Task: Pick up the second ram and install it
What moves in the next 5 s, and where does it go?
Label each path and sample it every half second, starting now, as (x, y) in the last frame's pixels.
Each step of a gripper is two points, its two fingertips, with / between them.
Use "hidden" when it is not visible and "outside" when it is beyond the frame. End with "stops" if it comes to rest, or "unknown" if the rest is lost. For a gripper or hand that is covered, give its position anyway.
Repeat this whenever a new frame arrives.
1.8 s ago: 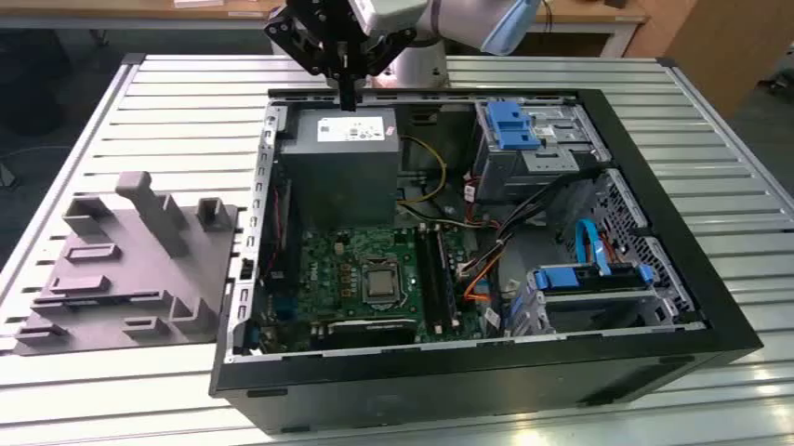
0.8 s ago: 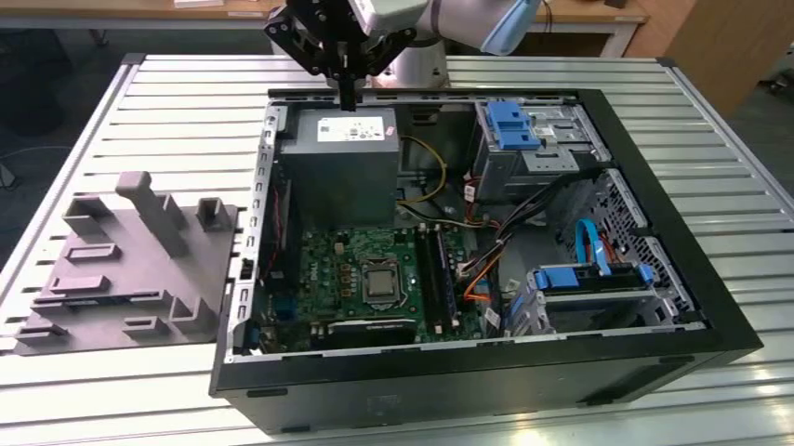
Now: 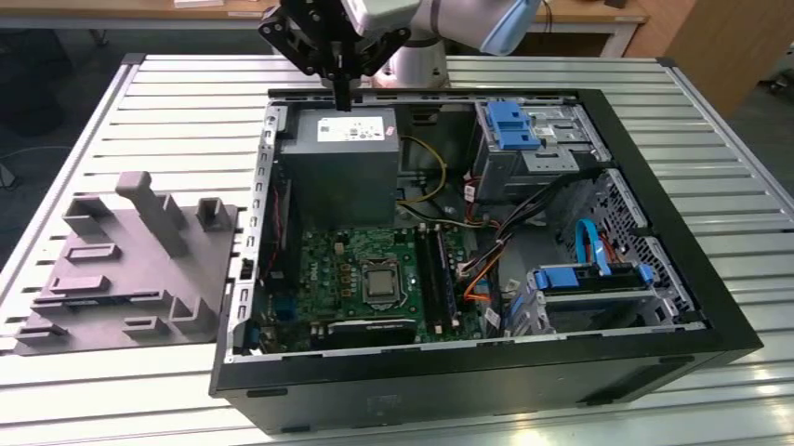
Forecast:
gripper: (347, 116)/(346, 116) (341, 116)/(340, 116) (333, 117)/(333, 117) (320, 118)/(320, 118) (305, 118)/(305, 118) (290, 119)/(290, 119) (276, 120)/(276, 120) (265, 121)/(265, 121) (255, 121)/(254, 121) (240, 122)/(240, 122) (227, 123)/(226, 123)

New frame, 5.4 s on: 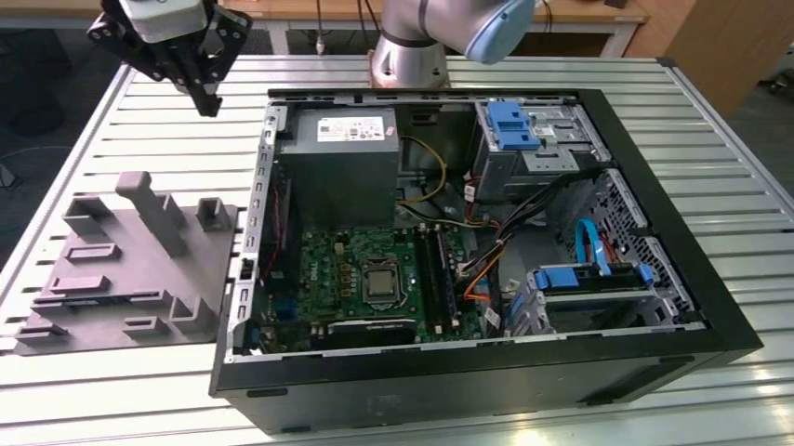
gripper: (216, 123)/(216, 123) (203, 124)/(202, 124) (188, 125)/(187, 125) (172, 126)/(171, 126) (158, 128)/(157, 128) (151, 130)/(150, 130) (146, 135)/(145, 135) (139, 140)/(138, 140) (131, 146)/(131, 146) (124, 151)/(123, 151) (116, 155)/(115, 155)

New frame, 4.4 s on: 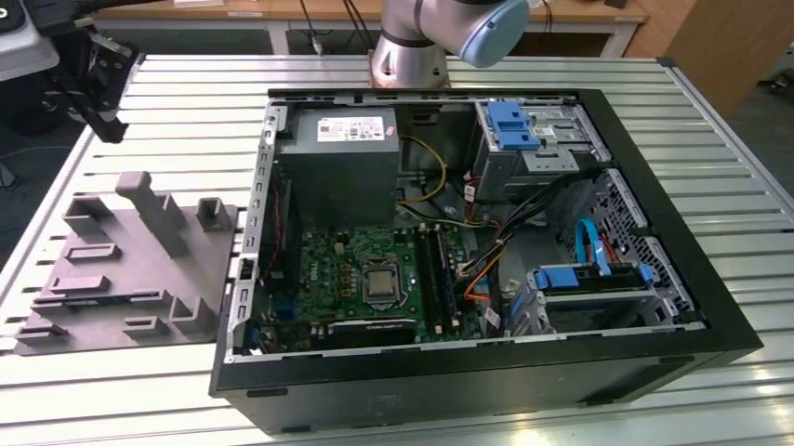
gripper: (125, 150)/(125, 150) (117, 154)/(117, 154) (110, 158)/(110, 158) (104, 164)/(104, 164) (98, 170)/(98, 170) (92, 175)/(91, 175) (85, 181)/(85, 181) (79, 188)/(79, 188) (74, 194)/(73, 194) (71, 202)/(71, 202) (69, 211)/(69, 211)

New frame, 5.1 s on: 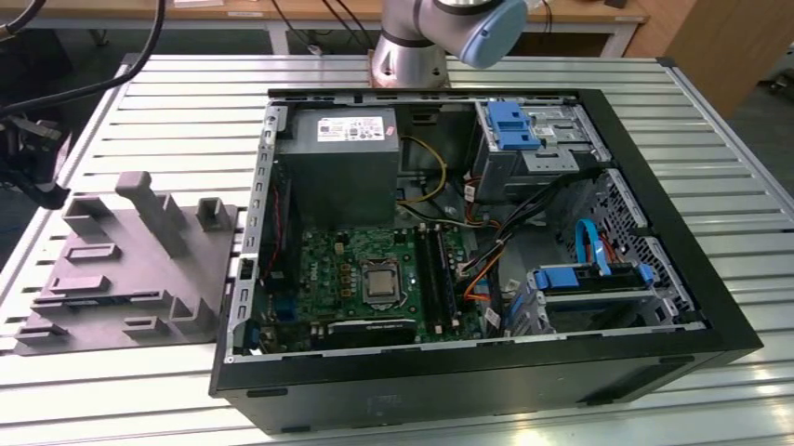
gripper: (69, 213)/(68, 213) (68, 223)/(67, 223) (67, 234)/(67, 234) (66, 244)/(65, 244) (64, 254)/(64, 254) stops

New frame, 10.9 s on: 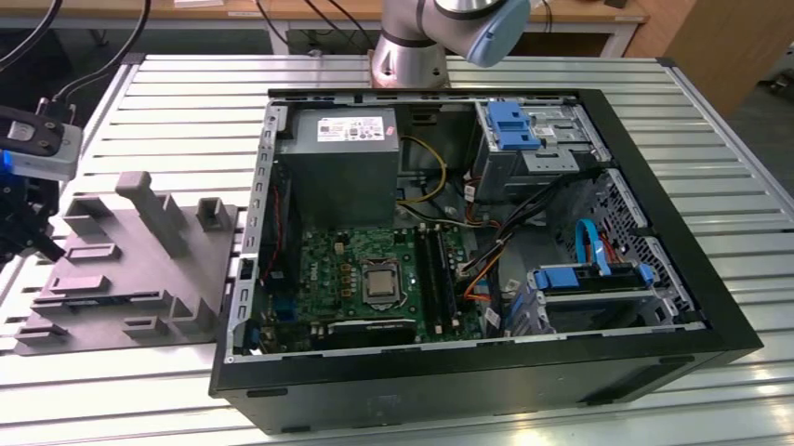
gripper: (63, 266)/(63, 267) (64, 268)/(64, 268) (67, 269)/(66, 269) (67, 269)/(66, 270) (70, 271)/(70, 272) (73, 274)/(72, 274) (75, 277)/(75, 277) (78, 279)/(78, 279) (80, 281)/(80, 281) (84, 284)/(84, 285) (86, 287)/(86, 287)

